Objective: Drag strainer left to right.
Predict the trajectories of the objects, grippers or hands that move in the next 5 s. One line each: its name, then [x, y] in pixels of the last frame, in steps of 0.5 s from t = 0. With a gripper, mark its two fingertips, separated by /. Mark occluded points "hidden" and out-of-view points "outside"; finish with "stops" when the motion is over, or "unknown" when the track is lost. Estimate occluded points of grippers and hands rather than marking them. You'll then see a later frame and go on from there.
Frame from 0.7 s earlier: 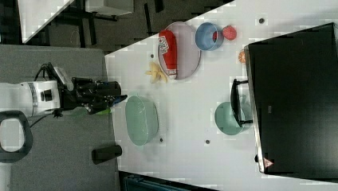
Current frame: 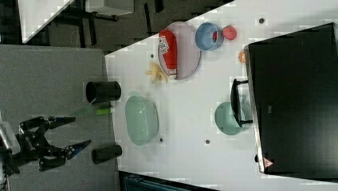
green oval strainer: [142, 120] [142, 120] [142, 120] [142, 120] [142, 120] [142, 120] [144, 120] [150, 119] [158, 118] [173, 117] [180, 116]
black robot gripper: [76, 119]/[91, 141] [90, 120]/[101, 140] [105, 121]/[111, 139] [124, 117]/[127, 135] [145, 109]/[147, 130] [146, 110]/[148, 130] [147, 110]/[149, 131] [155, 108]/[156, 130] [164, 107]/[164, 129] [179, 105]/[179, 129] [189, 104]/[188, 128]

